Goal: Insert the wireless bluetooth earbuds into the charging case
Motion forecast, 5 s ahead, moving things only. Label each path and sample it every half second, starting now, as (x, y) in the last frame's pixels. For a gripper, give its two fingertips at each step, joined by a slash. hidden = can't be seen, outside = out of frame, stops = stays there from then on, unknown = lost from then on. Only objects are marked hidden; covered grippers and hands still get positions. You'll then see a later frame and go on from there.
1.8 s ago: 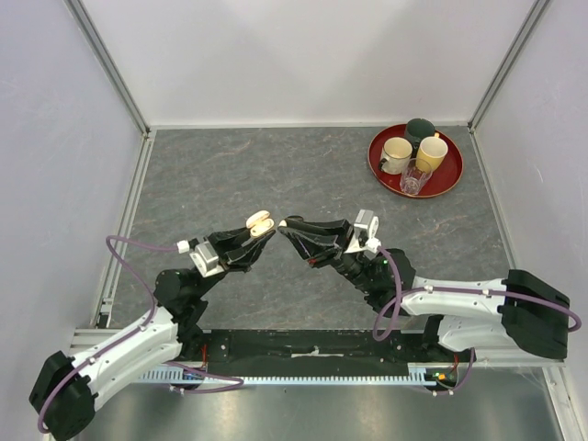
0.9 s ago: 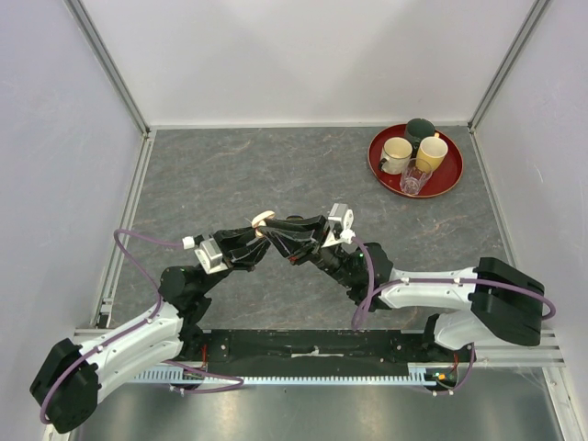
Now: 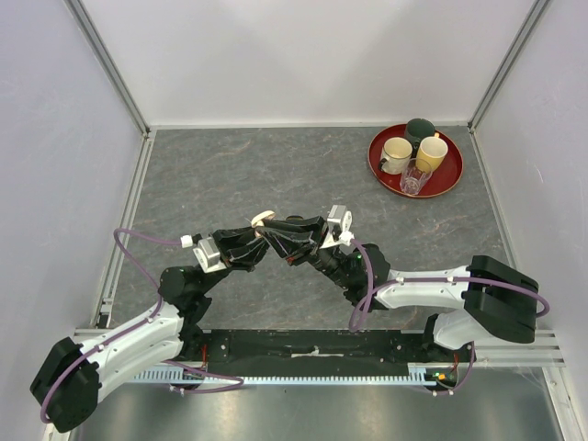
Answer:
cream charging case: (264, 222) (263, 221) (262, 221) (261, 219) (260, 219) (258, 219) (257, 219) (254, 218) (253, 218) (250, 219) (255, 222)
robot's left gripper: (274, 223)/(279, 229) (273, 222)/(278, 229) (273, 223)/(277, 229) (271, 220)/(275, 226) (269, 219)/(273, 225) (267, 218)/(272, 224) (266, 219)/(271, 225) (264, 218)/(268, 224) (263, 217)/(268, 223) (261, 217)/(266, 223) (266, 221)/(271, 227)
robot's right gripper: (258, 225)/(260, 221) (256, 224)/(259, 220) (257, 223)/(259, 219) (255, 220)/(258, 216) (254, 221)/(257, 217) (254, 223)/(257, 219) (253, 225)/(257, 221) (252, 226)/(257, 220) (251, 228)/(257, 220) (252, 231)/(263, 216) (263, 209)/(279, 185)

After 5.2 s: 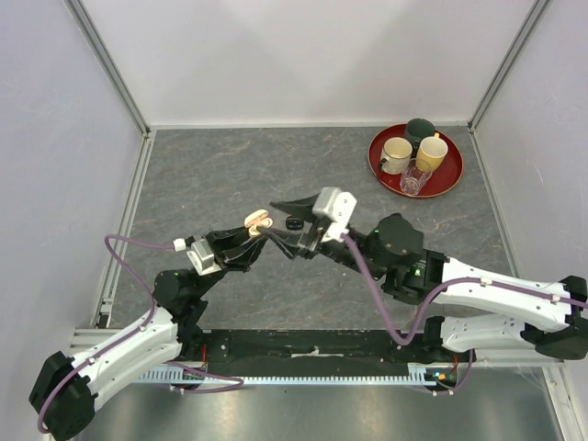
cream charging case: (258, 222) (262, 224) (266, 225) (268, 226) (276, 228) (287, 229) (296, 228) (300, 226) (309, 235) (314, 242) (314, 244)
cream wireless earbud: (256, 230) (260, 232) (263, 232) (266, 233) (272, 234) (284, 235) (292, 233) hidden hidden hidden hidden
robot's left gripper: (268, 221)/(273, 228) (273, 224)/(278, 231) (274, 225)/(279, 232) (276, 226)/(280, 233) (283, 228)/(287, 235) (294, 231)/(297, 238) (302, 231)/(305, 238) (306, 230)/(309, 236) (316, 236)/(320, 237) (318, 247)/(322, 246) (318, 248)/(322, 247)
robot's right gripper: (257, 224)/(269, 202) (256, 244)/(262, 228) (276, 224)/(286, 207) (317, 173)/(344, 166) (316, 166)/(345, 166) (296, 188)/(321, 184) (292, 208)/(315, 203) (310, 212)/(335, 209) (332, 203)/(360, 208) (332, 207)/(360, 212) (333, 207)/(360, 213)

